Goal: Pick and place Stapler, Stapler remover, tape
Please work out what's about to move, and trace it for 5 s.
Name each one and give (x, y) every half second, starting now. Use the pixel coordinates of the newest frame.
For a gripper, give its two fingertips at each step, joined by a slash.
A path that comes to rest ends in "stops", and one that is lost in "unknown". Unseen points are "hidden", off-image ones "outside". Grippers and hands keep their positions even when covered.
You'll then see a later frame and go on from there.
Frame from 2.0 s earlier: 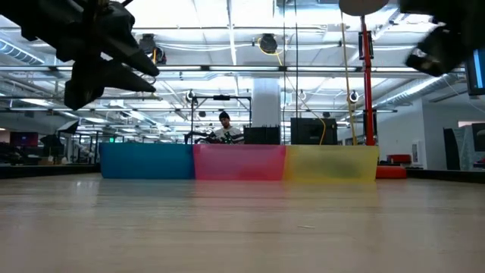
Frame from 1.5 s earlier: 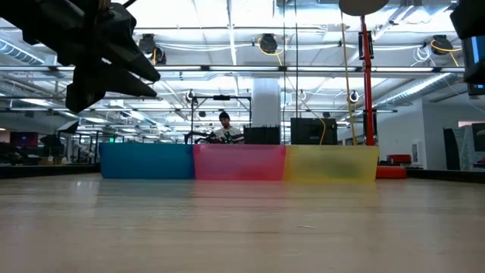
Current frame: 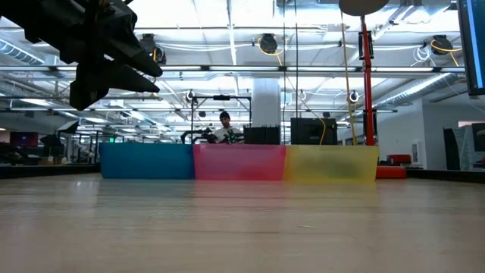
yellow tape roll: hidden hidden hidden hidden (402, 86) (309, 80) (249, 95) (223, 123) hidden hidden hidden
robot's left gripper: (158, 88)/(162, 74) (158, 88)/(162, 75) (158, 88)/(162, 75) (158, 88)/(162, 75) (151, 99)/(156, 87) (166, 102)/(171, 93) (151, 79)/(151, 69) (134, 84)/(132, 74) (130, 86)/(128, 76) stops
robot's right gripper: outside outside outside outside (393, 108)/(392, 113) (286, 67)/(287, 70) (256, 97)/(257, 98) (227, 125)/(229, 125) (222, 152)/(223, 152) (219, 154)/(224, 154) (212, 104)/(217, 108)

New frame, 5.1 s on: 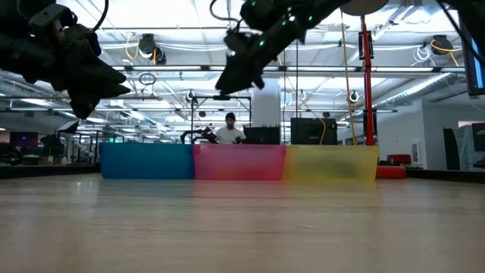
robot's left gripper: (129, 89)/(127, 79) (126, 82)/(122, 72) (115, 66)/(108, 55) (103, 51)/(93, 41) (101, 55)/(91, 46) stops
robot's right gripper: (215, 91)/(220, 95) (257, 89)/(262, 93) (320, 78)/(323, 85) (351, 76)/(353, 85) (359, 96)/(361, 105) (363, 112)/(364, 120) (363, 112)/(364, 120) (360, 102)/(360, 111) stops

